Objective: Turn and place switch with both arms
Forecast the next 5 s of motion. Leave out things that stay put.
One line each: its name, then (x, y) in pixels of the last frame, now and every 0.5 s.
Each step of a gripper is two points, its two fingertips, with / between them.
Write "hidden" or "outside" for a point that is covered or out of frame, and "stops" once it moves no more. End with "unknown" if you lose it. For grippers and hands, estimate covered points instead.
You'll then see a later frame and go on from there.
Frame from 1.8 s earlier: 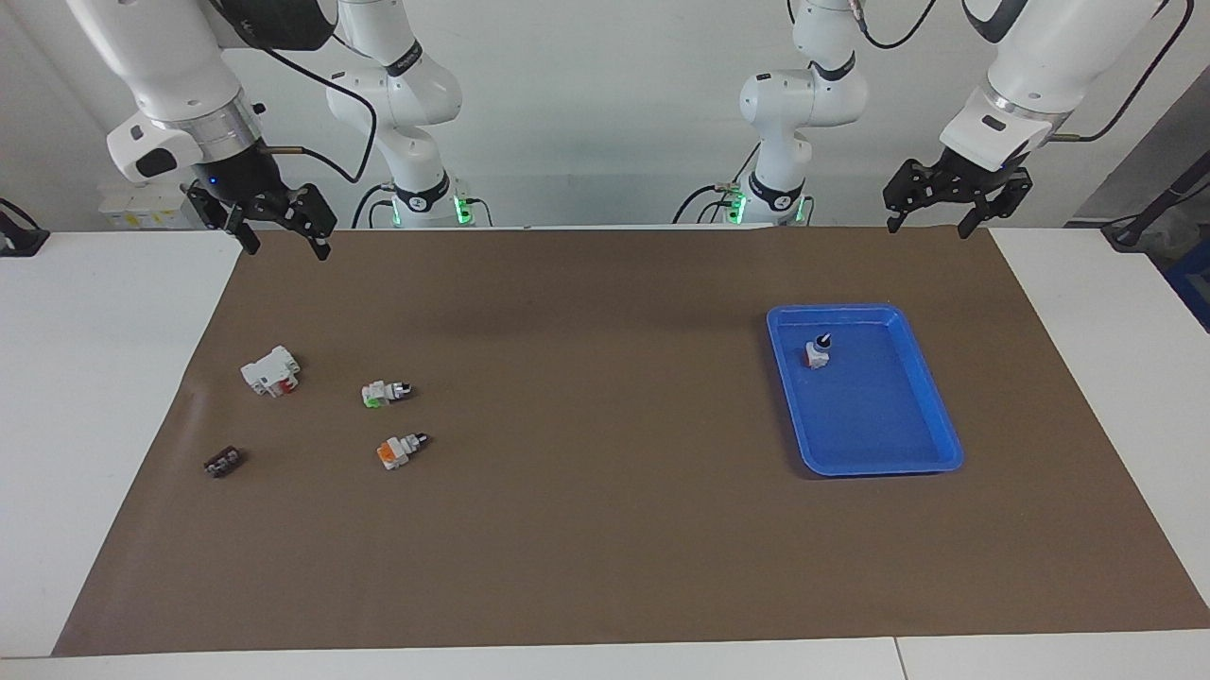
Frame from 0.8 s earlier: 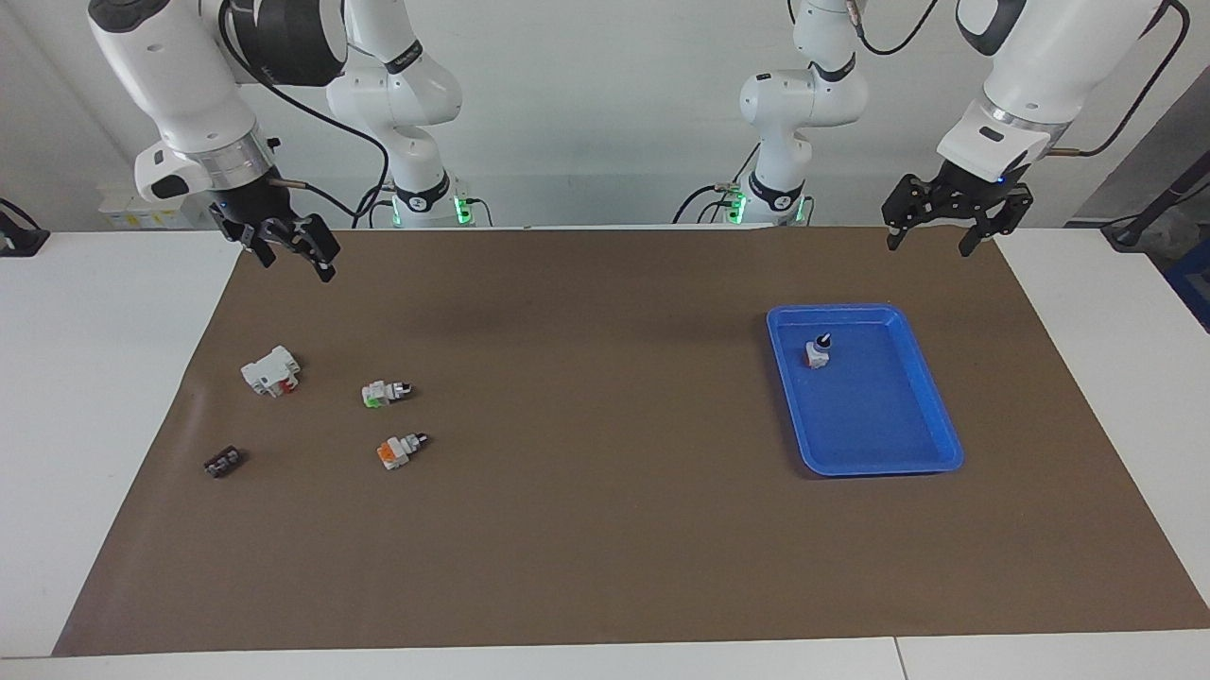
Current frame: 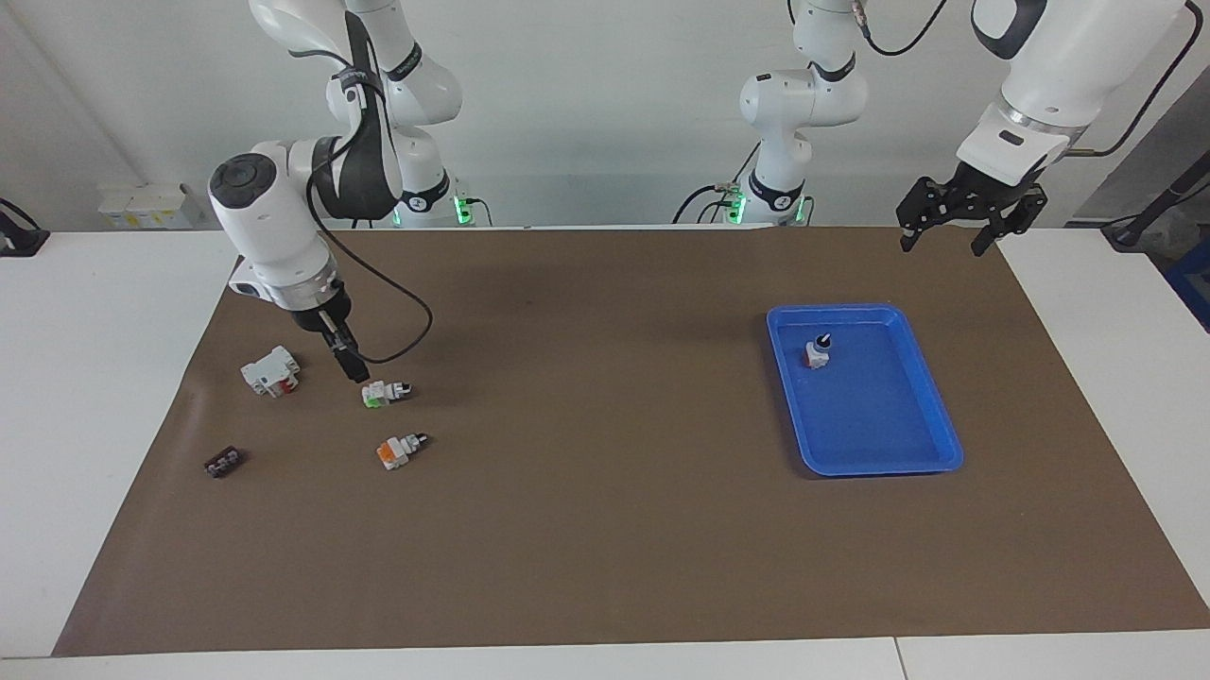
white and green rotary switch: (386, 393) (386, 393) (386, 393) (385, 392) (428, 368) (510, 324) (592, 280) (652, 254) (697, 249) (718, 247) (718, 247)
robot's left gripper: (910, 245)/(977, 248) (910, 245)/(977, 248) (910, 245)/(977, 248) (910, 245)/(977, 248) (910, 245)/(977, 248) (910, 245)/(977, 248) (904, 241)/(971, 244) (891, 220)/(959, 225) (861, 222)/(929, 231) (804, 201)/(859, 230) (769, 214)/(807, 242)
robot's right gripper: (350, 353)/(365, 392) (364, 372)/(373, 412) (374, 384)/(382, 423) (382, 393)/(387, 412) (405, 380)/(408, 396) (518, 337)/(523, 352) (601, 286)/(607, 301) (663, 254)/(666, 272) (711, 248)/(714, 265) stops

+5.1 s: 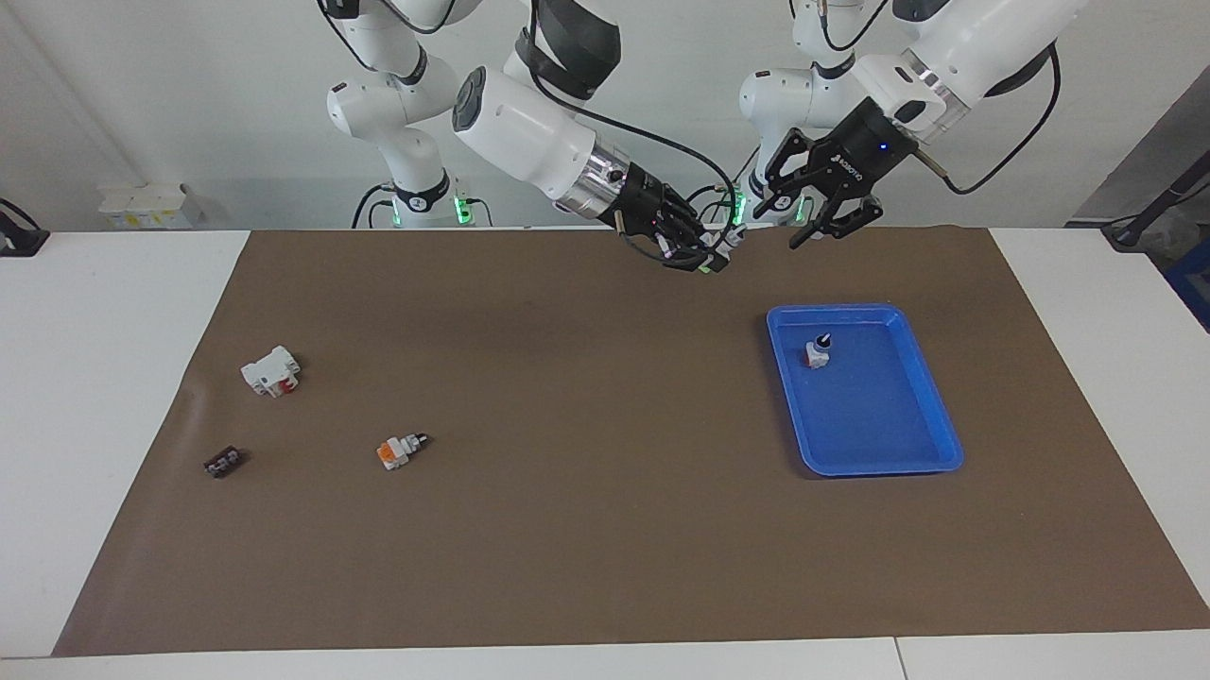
robot's left gripper: (759, 214)/(794, 243) (751, 214)/(769, 230) (739, 225)/(761, 245) (729, 226)/(748, 245) (736, 232)/(741, 237) (737, 232)/(742, 236) (737, 232)/(742, 235) (736, 230)/(740, 232) (734, 229)/(736, 228) stops

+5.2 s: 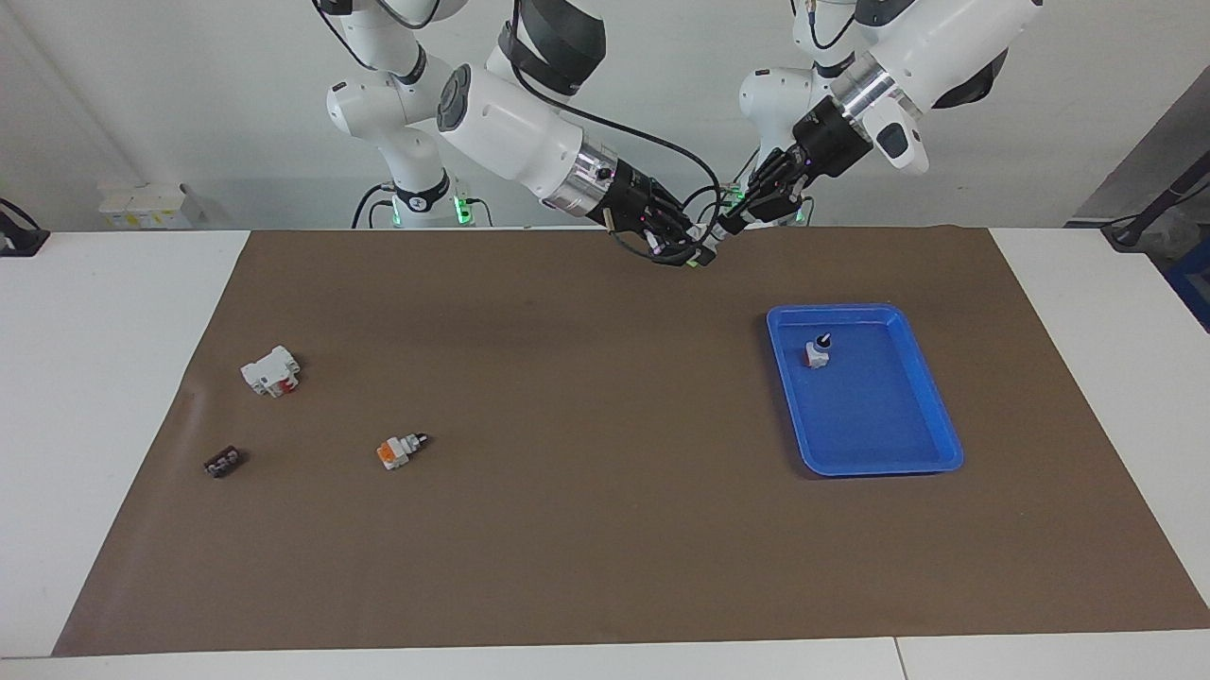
white and green rotary switch: (703, 242) (702, 241) (693, 235) (738, 266) (792, 312) (828, 365) (843, 378) stops
robot's left gripper: (730, 228)/(730, 224) (720, 221)/(720, 218) (718, 221)/(718, 218) (749, 248)/(751, 245) (808, 295)/(812, 294) (842, 363)/(847, 363) (852, 368)/(858, 369) (834, 362)/(878, 368) (848, 307)/(911, 317) (881, 247)/(952, 260) (897, 247)/(967, 258)
robot's right gripper: (706, 244)/(711, 260) (704, 241)/(710, 263) (660, 235)/(681, 268) (580, 261)/(619, 278) (446, 292)/(502, 302) (299, 264)/(365, 272) (269, 242)/(336, 250) (263, 241)/(329, 248) (261, 231)/(329, 236) stops

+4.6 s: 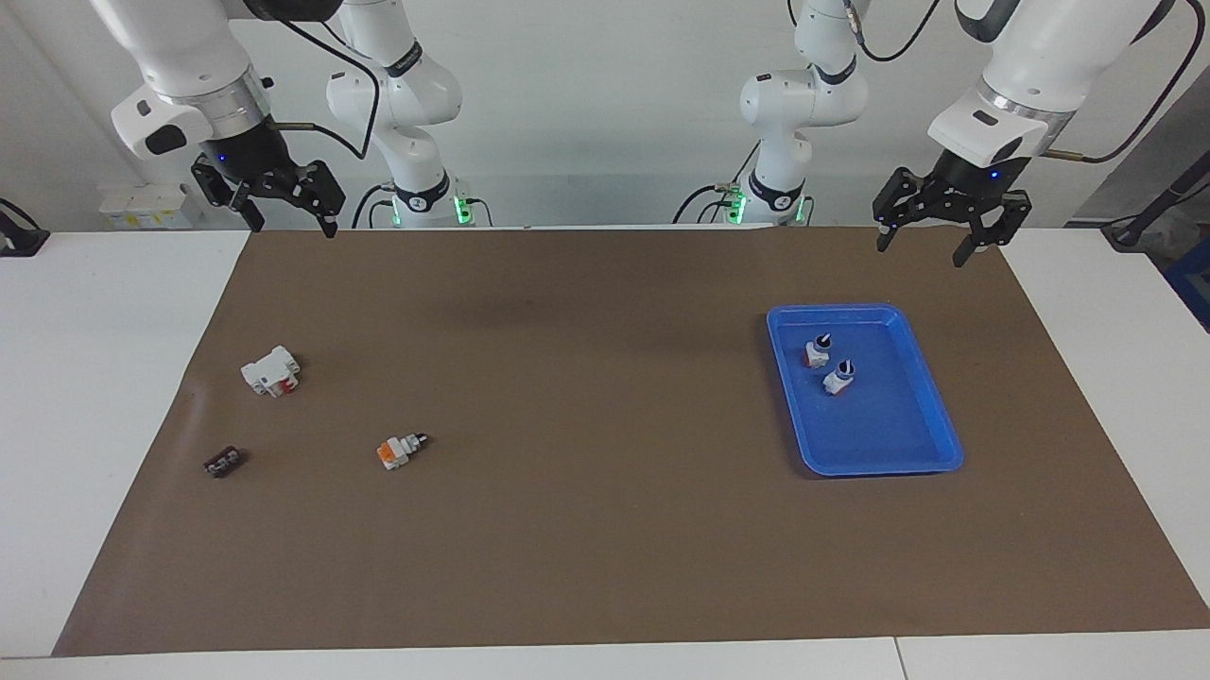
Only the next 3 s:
robot's left gripper: (886, 246)/(957, 259) (895, 248)/(965, 259) (883, 241)/(952, 253) (880, 216)/(949, 228) (879, 223)/(945, 230) (877, 218)/(942, 225) (886, 219)/(953, 223)

